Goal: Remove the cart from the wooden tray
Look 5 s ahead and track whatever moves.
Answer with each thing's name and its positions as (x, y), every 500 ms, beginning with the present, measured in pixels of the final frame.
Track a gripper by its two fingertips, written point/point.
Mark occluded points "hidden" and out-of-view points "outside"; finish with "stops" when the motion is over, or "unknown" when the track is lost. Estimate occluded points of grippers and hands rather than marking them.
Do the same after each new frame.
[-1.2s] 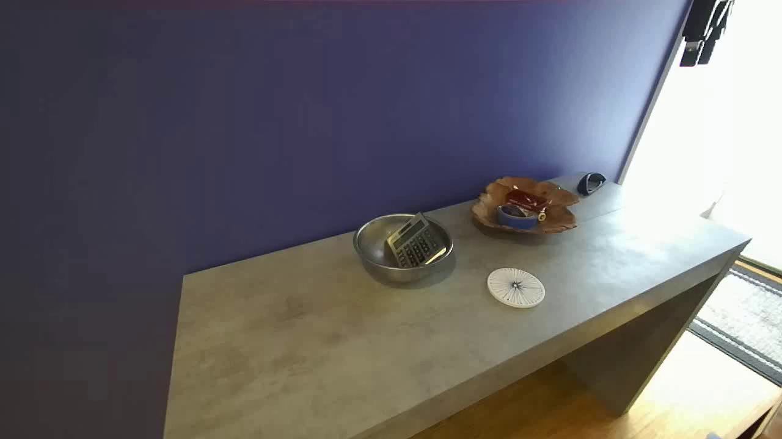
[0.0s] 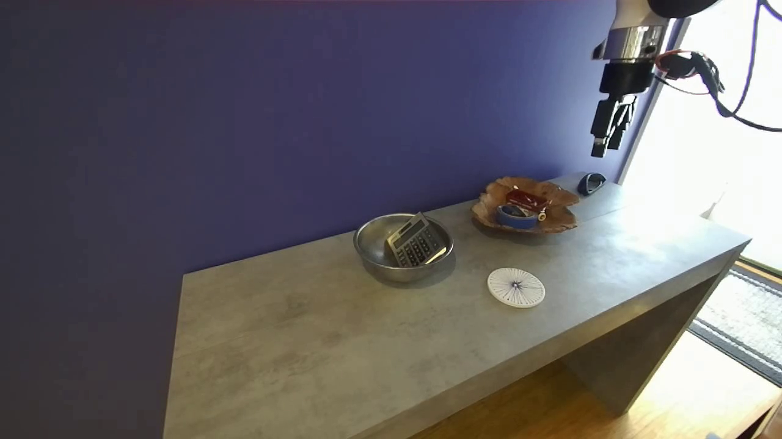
red toy cart: (528, 202) (528, 202) (528, 202) (528, 202) (528, 202) (528, 202) (528, 202) (529, 200) (551, 178) (577, 162) (606, 168)
gripper: (612, 148)/(597, 156) (581, 146)/(563, 153) (546, 169)/(526, 179) (546, 180)/(527, 190) (540, 190)/(521, 199) (536, 186)/(517, 198) (535, 193)/(517, 204) (529, 196)/(518, 203) (534, 173)/(521, 179) (581, 156)/(567, 161) (605, 165)/(590, 168)

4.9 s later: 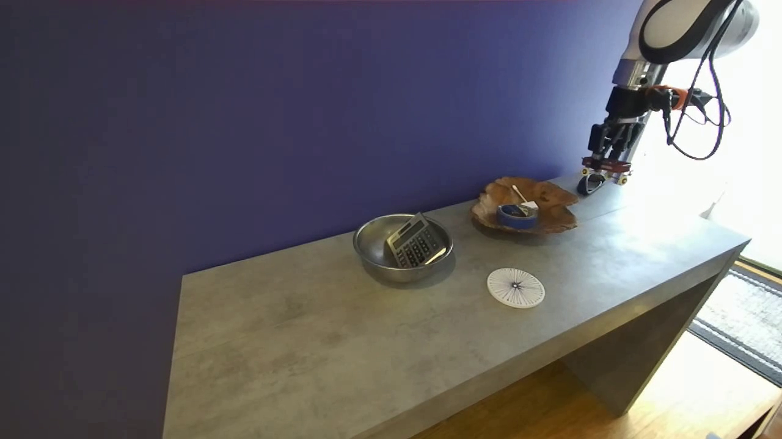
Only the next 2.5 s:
red toy cart: (606, 168) (607, 166) (633, 171) (637, 181) (637, 191) (638, 199)
gripper: (609, 166)/(595, 168) (610, 165)/(595, 166) (641, 168)/(623, 167) (645, 185)/(626, 184) (651, 193)/(627, 192) (661, 177)/(627, 175)

